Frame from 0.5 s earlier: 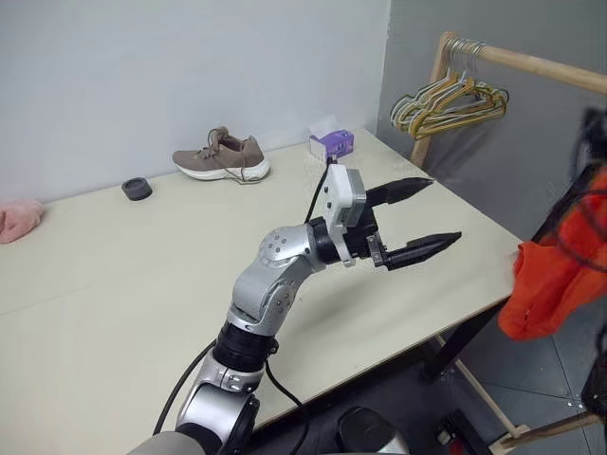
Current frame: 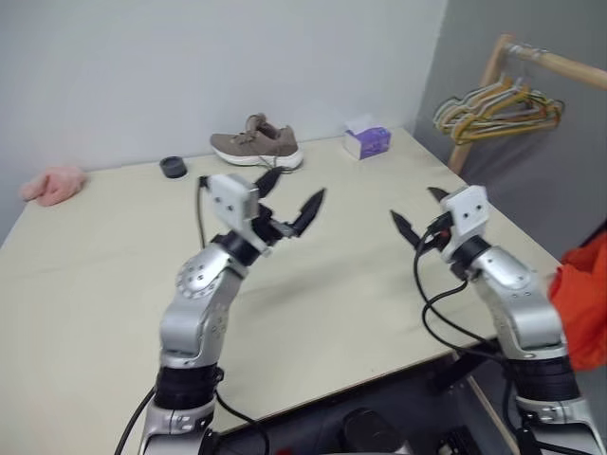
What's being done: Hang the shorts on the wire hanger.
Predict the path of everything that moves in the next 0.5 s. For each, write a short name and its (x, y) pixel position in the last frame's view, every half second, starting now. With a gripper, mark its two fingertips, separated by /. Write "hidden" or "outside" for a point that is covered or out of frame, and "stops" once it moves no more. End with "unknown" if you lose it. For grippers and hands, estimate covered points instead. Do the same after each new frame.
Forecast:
left gripper: (283, 167)/(325, 188) (166, 225)/(216, 227)
right gripper: (390, 209)/(428, 188) (320, 231)/(346, 208)

